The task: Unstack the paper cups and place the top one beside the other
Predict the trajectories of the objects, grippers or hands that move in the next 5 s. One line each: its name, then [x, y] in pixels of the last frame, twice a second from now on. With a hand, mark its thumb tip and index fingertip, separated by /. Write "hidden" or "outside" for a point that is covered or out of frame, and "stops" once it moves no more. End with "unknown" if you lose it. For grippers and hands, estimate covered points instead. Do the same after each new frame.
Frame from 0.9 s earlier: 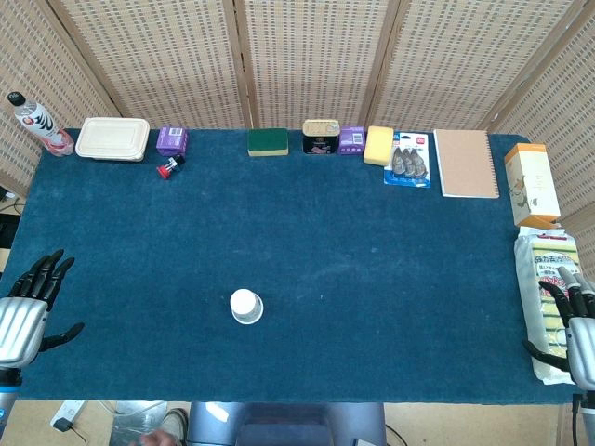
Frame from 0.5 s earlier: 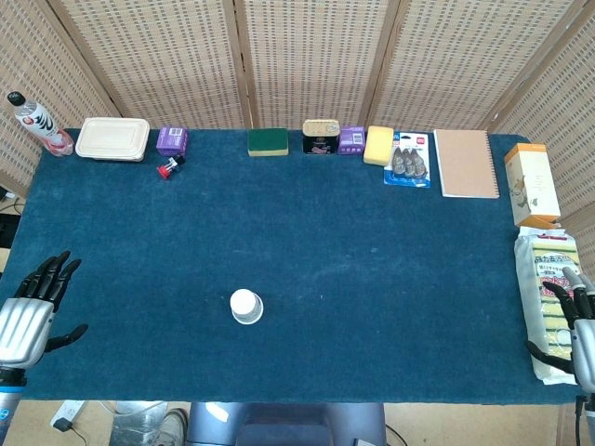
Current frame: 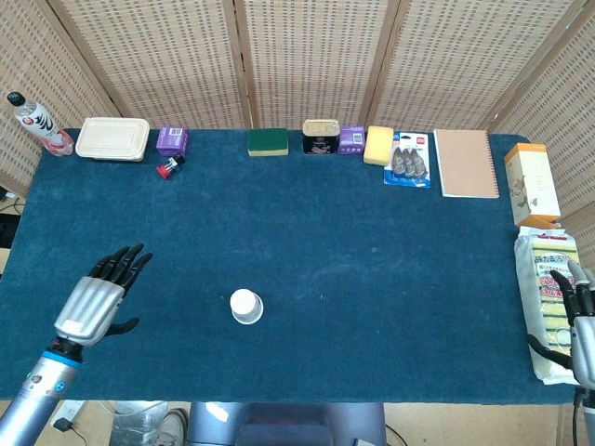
white paper cup: [246, 305] [246, 305] [246, 305] [246, 305] [246, 305] [246, 305] [245, 303] [243, 300] [215, 290] [201, 291] [204, 297]
left robot hand: [138, 321]/[152, 255] [196, 322]/[223, 261] [224, 322]/[253, 265] [232, 319]/[255, 275] [235, 317]/[252, 282] [235, 316]/[251, 282] [233, 315]/[249, 280] [230, 312]/[245, 278] [202, 304]/[214, 268] [189, 303]/[199, 269] [192, 308]/[203, 275]

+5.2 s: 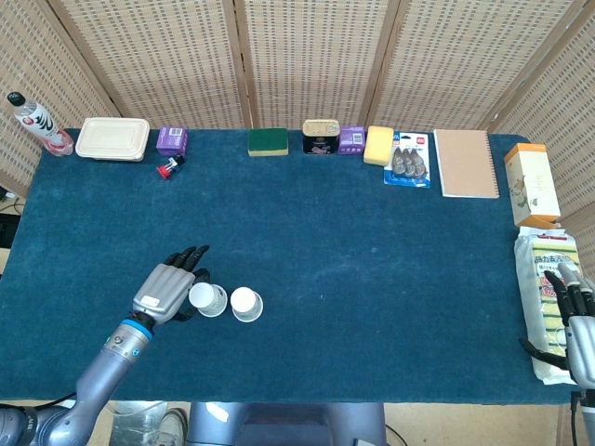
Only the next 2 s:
left robot hand: [195, 309]/[207, 276] [199, 307]/[211, 273] [203, 308]/[216, 269] [196, 311]/[216, 248] [125, 300]/[125, 231]
right robot hand: [521, 339]/[545, 271] [521, 339]/[545, 271] [522, 339]/[546, 270] [523, 339]/[548, 270] [528, 332]/[558, 265]

